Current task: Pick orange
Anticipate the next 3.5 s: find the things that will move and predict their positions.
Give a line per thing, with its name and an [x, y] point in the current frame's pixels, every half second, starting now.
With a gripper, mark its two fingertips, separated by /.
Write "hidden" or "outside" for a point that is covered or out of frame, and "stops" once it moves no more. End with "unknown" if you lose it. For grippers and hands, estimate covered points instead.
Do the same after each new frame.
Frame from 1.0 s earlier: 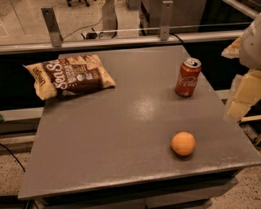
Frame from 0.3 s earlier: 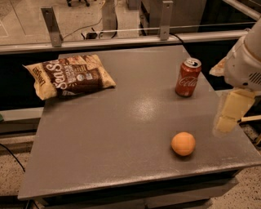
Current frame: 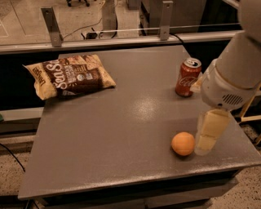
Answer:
orange: [183, 144] [183, 144] [183, 144] [183, 144] [183, 145] [184, 140] [191, 125] [198, 112]
robot gripper: [191, 89]/[201, 152] [175, 105]/[189, 170] [171, 113]/[186, 180] [172, 120]/[185, 176] [172, 136]/[179, 166] [173, 131]/[177, 156] [179, 115]/[184, 141] [185, 101]/[190, 129]

